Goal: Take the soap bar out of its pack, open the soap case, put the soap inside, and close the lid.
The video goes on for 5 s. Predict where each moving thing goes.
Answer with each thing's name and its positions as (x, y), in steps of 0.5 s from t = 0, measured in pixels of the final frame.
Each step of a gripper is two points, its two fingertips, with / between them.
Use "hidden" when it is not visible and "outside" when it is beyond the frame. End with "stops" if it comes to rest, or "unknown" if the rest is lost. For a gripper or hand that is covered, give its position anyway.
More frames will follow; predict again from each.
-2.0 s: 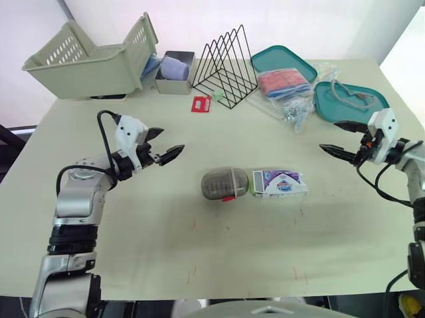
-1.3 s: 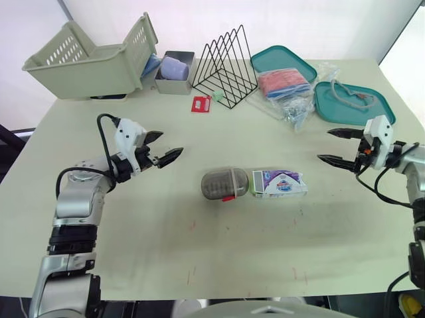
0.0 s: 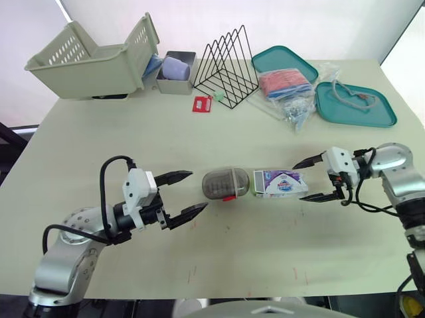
white and purple soap pack: (279, 184) (280, 183) (279, 181) (286, 171) (303, 159) (325, 143) (342, 135) (351, 137) (352, 138) (351, 138) (355, 140)
green soap bar: (269, 185) (269, 185) (266, 182) (270, 174) (276, 172) (279, 176) stops
left gripper: (193, 172)/(209, 203) (195, 172)/(210, 202) (195, 175)/(210, 204) (194, 174)/(209, 204) (195, 174)/(210, 203) (198, 174)/(212, 205) (200, 175)/(213, 207) (201, 178)/(214, 210) (201, 177)/(214, 209) (202, 174)/(214, 206) (202, 170)/(212, 201)
right gripper: (292, 168)/(299, 199) (297, 170)/(294, 193) (300, 170)/(300, 179) (307, 158)/(308, 166) (324, 147)/(325, 155) (348, 137)/(346, 146) (363, 135)/(359, 143) (364, 143)/(360, 148) (368, 142)/(356, 152) (358, 148)/(342, 168) (319, 174)/(323, 207)

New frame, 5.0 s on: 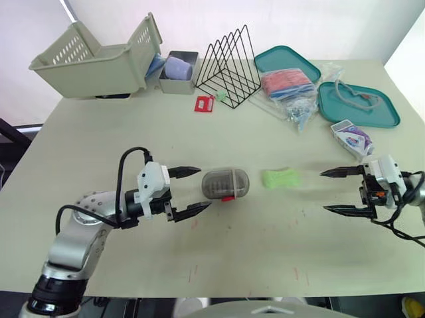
translucent gray soap case body: (220, 184) (220, 184) (220, 184) (220, 184) (220, 184) (221, 183) (225, 178) (233, 168) (240, 170) stops
translucent soap case lid: (242, 183) (242, 183) (242, 183) (242, 183) (242, 183) (243, 181) (247, 176) (258, 164) (267, 166) stops
gray slotted soap tray: (224, 186) (224, 186) (224, 186) (224, 186) (224, 186) (225, 185) (229, 179) (238, 169) (246, 170) stops
left gripper: (202, 170)/(212, 201) (204, 169)/(210, 199) (216, 170)/(220, 199) (221, 168)/(224, 197) (222, 169)/(224, 197) (222, 168)/(224, 196) (225, 164)/(228, 192) (232, 154)/(238, 185) (240, 154)/(247, 187) stops
right gripper: (319, 174)/(323, 207) (315, 180)/(320, 213) (315, 181)/(319, 215) (314, 180)/(317, 214) (313, 180)/(316, 213) (313, 180)/(315, 213) (303, 173)/(305, 203) (280, 157)/(280, 176) (260, 163)/(263, 166) (260, 164)/(263, 166) (263, 163)/(265, 165)

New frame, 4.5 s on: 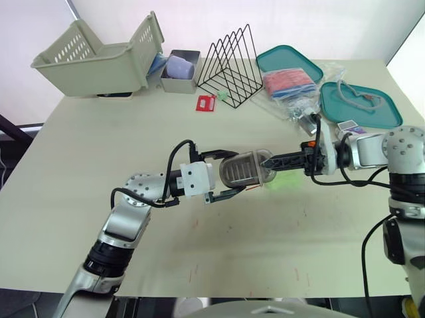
translucent gray soap case body: (240, 170) (240, 169) (241, 169) (242, 168) (240, 168) (240, 168) (239, 169) (239, 169) (235, 169) (228, 172) (228, 172)
translucent soap case lid: (266, 166) (268, 165) (269, 164) (271, 164) (274, 166) (310, 145) (322, 146) (315, 152) stops
gray slotted soap tray: (246, 170) (246, 169) (247, 169) (248, 169) (246, 169) (244, 169) (244, 170) (244, 170) (239, 170) (233, 173) (235, 174)
left gripper: (240, 154)/(246, 187) (240, 153)/(247, 186) (241, 153)/(248, 186) (242, 152)/(249, 186) (239, 152)/(246, 185) (238, 152)/(245, 186) (236, 154)/(244, 187) (236, 154)/(244, 187) (232, 155)/(239, 186) (227, 158)/(233, 187) (227, 159)/(231, 186)
right gripper: (260, 164)/(263, 166) (263, 163)/(265, 165) (266, 161)/(268, 164) (268, 162)/(270, 164) (272, 164)/(274, 166) (307, 144)/(309, 146) (316, 145)/(315, 148) (309, 150)/(307, 153) (320, 135)/(311, 147) (319, 155)/(315, 181) (317, 172)/(317, 203)

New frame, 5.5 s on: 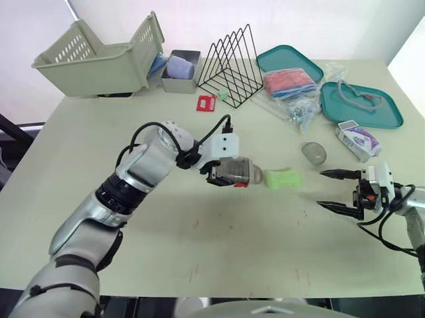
green soap bar: (281, 178) (281, 178) (281, 178) (281, 178) (281, 178) (281, 178) (281, 178) (281, 179) (279, 177) (265, 171) (246, 176)
translucent gray soap case body: (234, 170) (215, 176) (202, 179) (200, 180) stops
left gripper: (232, 158)/(235, 183) (215, 164)/(219, 189) (202, 166)/(206, 192) (203, 162)/(207, 190) (205, 146)/(215, 177) (193, 180)/(205, 213) (183, 206)/(198, 241) (185, 201)/(201, 235) (186, 197)/(202, 231) stops
right gripper: (319, 173)/(316, 201) (320, 174)/(316, 202) (320, 171)/(318, 199) (320, 168)/(318, 197) (318, 157)/(318, 188) (294, 159)/(298, 188) (274, 161)/(281, 189) (273, 167)/(279, 190) (272, 168)/(276, 186) (258, 162)/(262, 181) (239, 166)/(243, 185)

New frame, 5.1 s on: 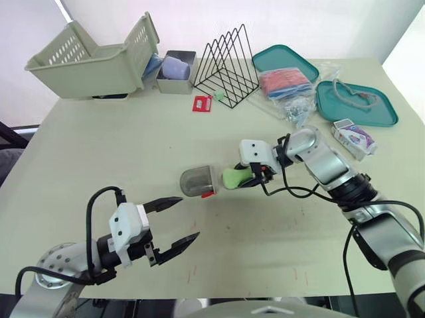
left gripper: (184, 198)/(200, 232) (183, 197)/(199, 231) (182, 192)/(199, 224) (181, 165)/(192, 199) (185, 160)/(190, 191) (194, 165)/(197, 194) (197, 164)/(201, 193) (199, 163)/(203, 191) (200, 164)/(203, 192) stops
right gripper: (234, 168)/(238, 186) (231, 164)/(237, 190) (271, 151)/(272, 179) (307, 177)/(306, 206) (309, 186)/(306, 215) (307, 182)/(303, 211) (307, 182)/(305, 211) (308, 183)/(306, 213) (280, 172)/(282, 203) (241, 158)/(247, 188) (237, 162)/(240, 190)

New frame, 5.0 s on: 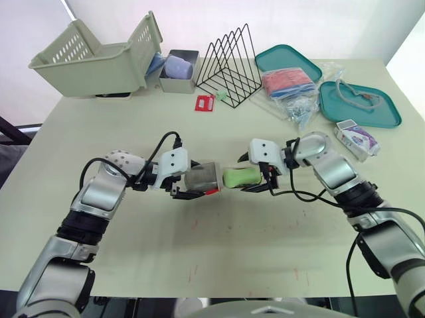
green soap bar: (240, 177) (242, 177) (252, 173) (261, 169) (261, 171) (257, 173) stops
translucent gray soap case body: (203, 178) (204, 177) (208, 176) (211, 176) (223, 176) (230, 176) (232, 175) stops
gray slotted soap tray: (242, 178) (242, 178) (251, 174) (260, 170) (260, 173) (257, 174) stops
left gripper: (201, 164)/(206, 193) (201, 164)/(207, 193) (205, 163)/(210, 192) (209, 162)/(214, 191) (221, 162)/(225, 192) (228, 162)/(232, 192) (230, 162)/(235, 191) stops
right gripper: (237, 162)/(240, 190) (239, 166)/(242, 193) (248, 163)/(250, 187) (256, 160)/(259, 180) (256, 163)/(259, 184) (253, 164)/(256, 186) (251, 164)/(254, 188) (250, 162)/(253, 190) (251, 159)/(255, 188) (254, 154)/(258, 183) (264, 156)/(269, 184)

